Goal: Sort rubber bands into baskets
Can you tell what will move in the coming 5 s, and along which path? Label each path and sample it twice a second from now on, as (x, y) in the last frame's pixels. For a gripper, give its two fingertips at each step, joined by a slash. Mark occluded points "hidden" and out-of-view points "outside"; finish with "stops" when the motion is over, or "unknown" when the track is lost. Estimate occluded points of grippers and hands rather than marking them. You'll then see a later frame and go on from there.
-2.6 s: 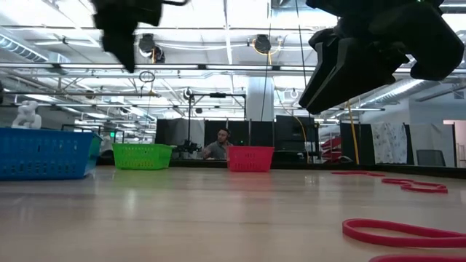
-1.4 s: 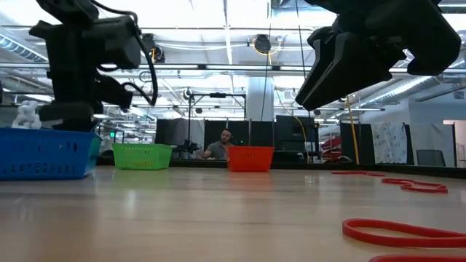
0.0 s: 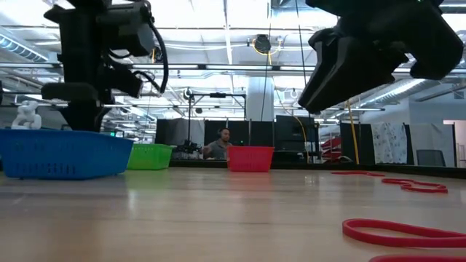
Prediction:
red rubber band: (358, 173) (358, 173) (358, 173) (358, 173) (358, 173) (358, 173) (355, 168) (323, 146) (276, 128) (252, 134) (249, 140)
robot's left gripper: (93, 148)/(90, 150) (148, 94)/(146, 93) (206, 11)/(201, 5) (212, 28)/(208, 22) (212, 30)/(208, 25) (212, 30)/(208, 24) (212, 30)/(208, 24) (211, 35)/(207, 29) (192, 80)/(192, 80) (164, 82)/(166, 82) (165, 81)/(167, 81)
robot's right gripper: (308, 110)/(301, 105) (333, 115)/(327, 109) (386, 149)/(382, 144) (364, 153)/(367, 149) (352, 157)/(356, 155) (362, 177)/(366, 175) (364, 175)/(364, 175) (322, 135)/(322, 135) (269, 102)/(269, 102) (253, 124)/(253, 124) (250, 126)/(251, 127)

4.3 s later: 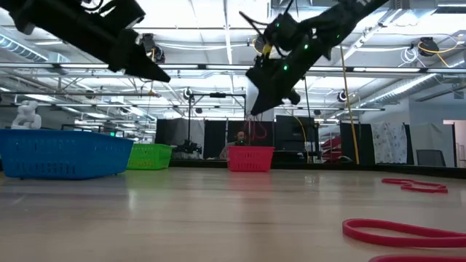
red rubber band: (252, 129) (252, 142) hidden hidden hidden hidden hidden hidden hidden hidden hidden
red rubber band: (409, 240) (409, 240) (409, 240) (409, 240) (409, 240) (409, 240) (411, 240) (416, 240) (392, 218) (273, 129) (242, 117)
robot's left gripper: (169, 78)/(171, 78) (165, 81)/(167, 82) (165, 81)/(167, 81) (172, 74)/(171, 73) (176, 65)/(175, 62) (184, 48)/(180, 44) stops
robot's right gripper: (252, 112)/(252, 112) (252, 128)/(253, 128) (249, 124)/(253, 125) (261, 73)/(263, 80) outside/(337, 9) outside/(407, 61) outside outside outside (265, 43)/(265, 43) (241, 71)/(241, 71)

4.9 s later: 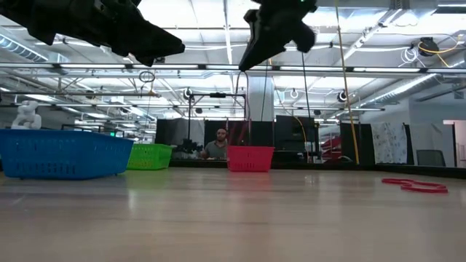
red rubber band: (240, 115) (251, 124) (253, 148) stops
robot's left gripper: (183, 47)/(180, 43) (183, 52)/(179, 48) (183, 53)/(179, 49) (182, 55)/(178, 52) stops
robot's right gripper: (242, 69)/(242, 69) (246, 88)/(246, 88) (251, 116)/(251, 116) (247, 114)/(247, 114) (268, 125)/(268, 125) (262, 138)/(260, 137) (262, 149)/(251, 143) (261, 156)/(249, 150) (264, 155)/(251, 150) (265, 156)/(255, 152) (256, 152)/(256, 151)

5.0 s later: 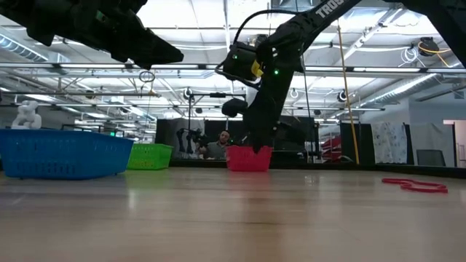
red rubber band: (251, 150) (251, 150) (251, 150) (251, 150) (251, 150) (251, 150) (248, 139) (245, 126) (247, 132) (247, 134) (255, 148)
robot's right gripper: (256, 152)/(256, 151) (245, 117)/(245, 117) (263, 141)/(261, 140) (261, 154)/(251, 149) (261, 167)/(250, 163) (253, 164)/(252, 164) (239, 127)/(239, 127) (244, 104)/(244, 104) (246, 113)/(246, 113) (245, 114)/(247, 112) (246, 115)/(252, 113)

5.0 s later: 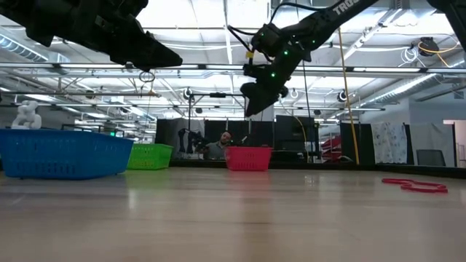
red rubber band: (416, 186) (416, 186) (416, 186) (416, 186) (416, 186) (409, 179) (356, 161) (276, 138) (255, 128) hidden hidden
robot's right gripper: (246, 115)/(252, 113) (262, 131)/(266, 130) (324, 136)/(322, 139) (441, 176)/(417, 177) outside/(438, 189) (443, 189)/(442, 189) (342, 120)/(342, 120) (282, 111)/(282, 111) (247, 92)/(247, 92) (250, 115)/(250, 115) (248, 120)/(248, 120)

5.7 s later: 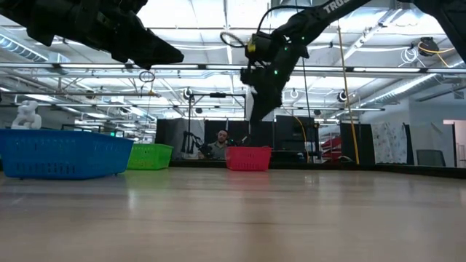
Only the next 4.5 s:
robot's left gripper: (183, 58)/(179, 55) (188, 50)/(187, 47) (195, 61)/(194, 57) (180, 52)/(178, 47) (144, 40)/(141, 33) (129, 53)/(126, 47) (126, 68)/(124, 61) (126, 73)/(124, 67) stops
robot's right gripper: (252, 125)/(254, 125) (241, 78)/(241, 78) (286, 46)/(286, 46) (323, 52)/(323, 52) (343, 84)/(343, 84) (352, 95)/(352, 95) (353, 91)/(353, 91) (367, 77)/(367, 77) stops

